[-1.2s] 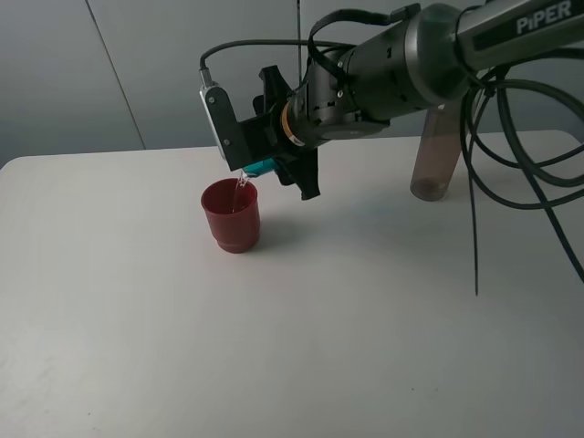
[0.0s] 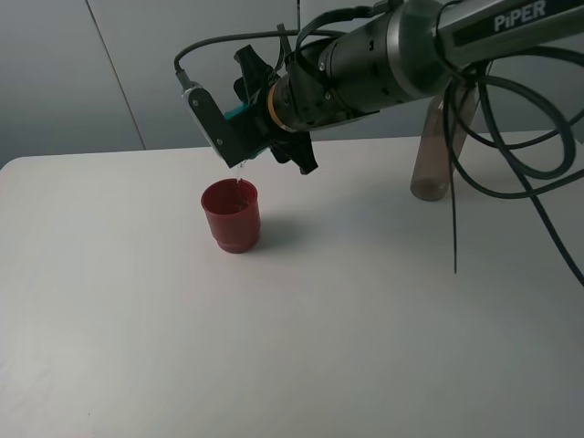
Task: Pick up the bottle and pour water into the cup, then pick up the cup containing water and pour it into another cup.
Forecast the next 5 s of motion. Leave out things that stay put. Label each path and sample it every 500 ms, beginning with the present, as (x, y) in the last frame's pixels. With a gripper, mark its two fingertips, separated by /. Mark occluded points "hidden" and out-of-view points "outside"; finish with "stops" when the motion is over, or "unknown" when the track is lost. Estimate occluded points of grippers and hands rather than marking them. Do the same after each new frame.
teal translucent cup: (249, 130) (238, 123) (228, 121) (226, 123) (272, 141) (319, 159) (367, 177) (368, 198) stops
black robot gripper: (271, 152)/(240, 97) (260, 143)/(227, 89) (251, 145)/(218, 87) (244, 154)/(222, 88) (274, 164)/(278, 116) (307, 174)/(335, 145) (339, 184)/(392, 174) (339, 204)/(394, 194) (332, 202)/(397, 187) (330, 161)/(386, 143) (377, 140)/(401, 126)

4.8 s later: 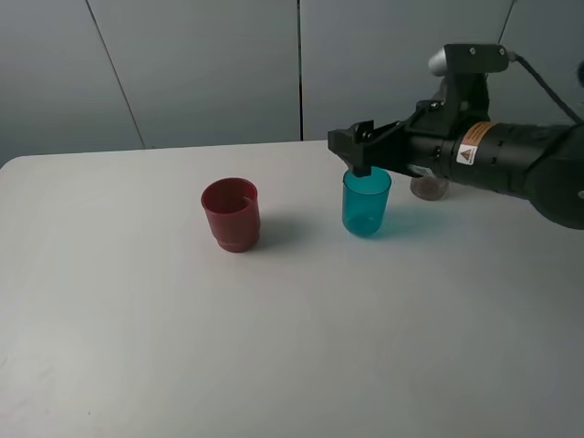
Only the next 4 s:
black robot gripper: (332, 141)/(361, 129) (472, 138)/(485, 121) (557, 137)/(559, 117) outside outside outside outside outside outside

